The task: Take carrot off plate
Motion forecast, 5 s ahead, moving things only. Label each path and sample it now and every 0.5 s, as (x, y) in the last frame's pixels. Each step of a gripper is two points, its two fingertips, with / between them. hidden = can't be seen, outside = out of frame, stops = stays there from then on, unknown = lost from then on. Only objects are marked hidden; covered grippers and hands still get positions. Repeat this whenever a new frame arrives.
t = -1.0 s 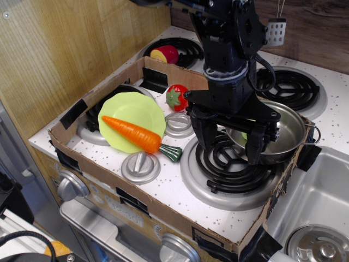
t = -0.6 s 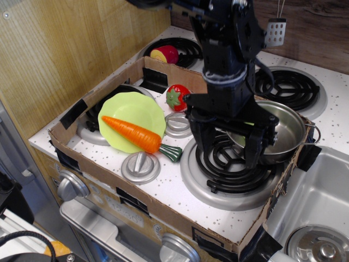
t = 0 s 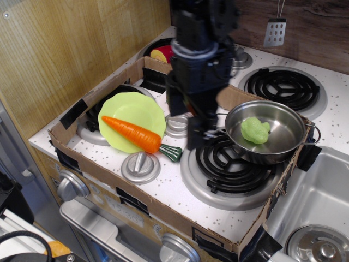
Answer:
orange toy carrot: (142, 138) (142, 138) (142, 138) (142, 138) (142, 138) (140, 139) (140, 124) (161, 95) (184, 89) (187, 99) (190, 109)
black robot gripper: (177, 115)/(195, 148) (169, 105)/(156, 137) (152, 106)/(132, 135) (151, 116)/(131, 145) (151, 122)/(133, 150) (137, 133)/(130, 149) (138, 118)/(130, 135) (157, 91)/(156, 106) (173, 87)/(189, 99) (174, 99)/(193, 109) (177, 109)/(197, 119)

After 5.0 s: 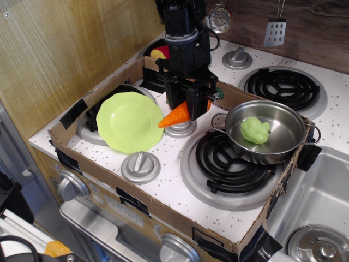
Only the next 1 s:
orange toy carrot: (190, 109) (194, 110) (197, 124)
black robot gripper: (177, 109)/(197, 119) (181, 110)/(201, 119) (177, 108)/(206, 124)

